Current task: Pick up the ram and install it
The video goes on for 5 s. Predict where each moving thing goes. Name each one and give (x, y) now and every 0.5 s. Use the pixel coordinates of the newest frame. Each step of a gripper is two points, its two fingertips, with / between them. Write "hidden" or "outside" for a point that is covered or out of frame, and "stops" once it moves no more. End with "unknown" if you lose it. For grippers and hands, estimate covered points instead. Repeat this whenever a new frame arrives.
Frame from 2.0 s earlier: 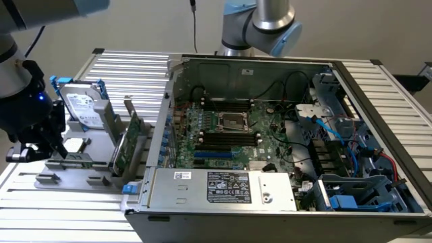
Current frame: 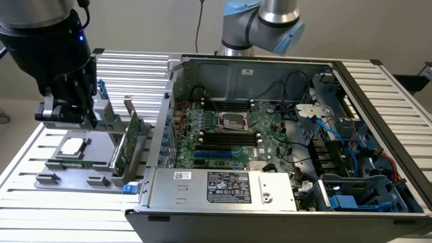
green RAM stick: (84, 126) (95, 118) (106, 110) (117, 102) (128, 95) (145, 94) (161, 93) (176, 92) (191, 92) (201, 91) (210, 88)
gripper: (92, 124)/(91, 126) (101, 115)/(101, 117) (112, 105)/(111, 107) (125, 97)/(124, 99) (140, 94)/(139, 96) (155, 92)/(155, 94) (171, 91)/(171, 93) (187, 90)/(187, 92) (203, 90)/(203, 92) (214, 90)/(214, 91) (220, 87)/(221, 88)

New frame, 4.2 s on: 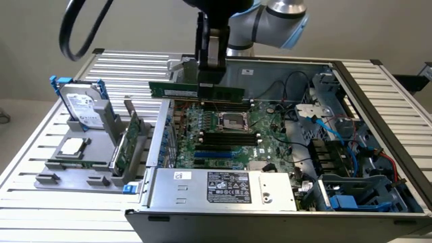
green RAM stick: (196, 92) (205, 89) (213, 86) (222, 83) (230, 80) (236, 77) (239, 74) (241, 73) (240, 74) (240, 77) (239, 80)
gripper: (207, 90)/(207, 92) (217, 88)/(217, 90) (223, 85)/(223, 87) (230, 82)/(230, 83) (237, 79)/(237, 80) (243, 76)/(243, 77) (246, 73)/(247, 74) (246, 70)/(246, 71) (245, 72)/(245, 73) (244, 76)/(245, 77) (244, 79)/(244, 80)

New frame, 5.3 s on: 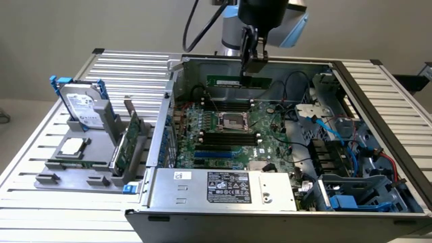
green RAM stick: (239, 82) (239, 84) (239, 85) (239, 86) (238, 88) (237, 89) (237, 91) (236, 96) (236, 100) (235, 104) (235, 108)
gripper: (244, 81)/(244, 82) (244, 83)/(245, 84) (244, 84)/(244, 85) (244, 84)/(244, 85) (244, 84)/(244, 85) (244, 86)/(244, 87) (240, 90)/(240, 91) (239, 95)/(239, 96) (239, 99)/(239, 100) (240, 103)/(240, 104) (240, 107)/(241, 108)

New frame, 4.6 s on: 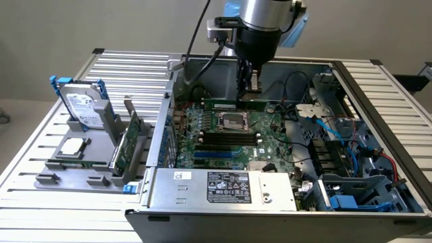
green RAM stick: (235, 105) (235, 109) (234, 113) (234, 116) (233, 120) (233, 123) (232, 125) (232, 128) (232, 131) (231, 134) (231, 135)
gripper: (240, 104)/(240, 105) (240, 108)/(241, 109) (240, 112)/(240, 113) (240, 116)/(240, 117) (239, 119)/(240, 120) (239, 122)/(239, 123) (238, 124)/(239, 125) (238, 127)/(238, 128) (237, 129)/(237, 130) (236, 132)/(236, 133) (236, 133)/(236, 135)

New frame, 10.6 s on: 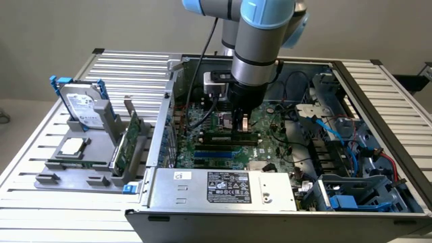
gripper: (234, 136)/(235, 137) (234, 136)/(234, 137) (234, 136)/(234, 137) (234, 137)/(234, 138) (234, 137)/(234, 139) (233, 136)/(234, 139) (233, 130)/(235, 139) (233, 124)/(235, 135) (234, 119)/(236, 130) (235, 122)/(236, 128) (235, 125)/(235, 125)

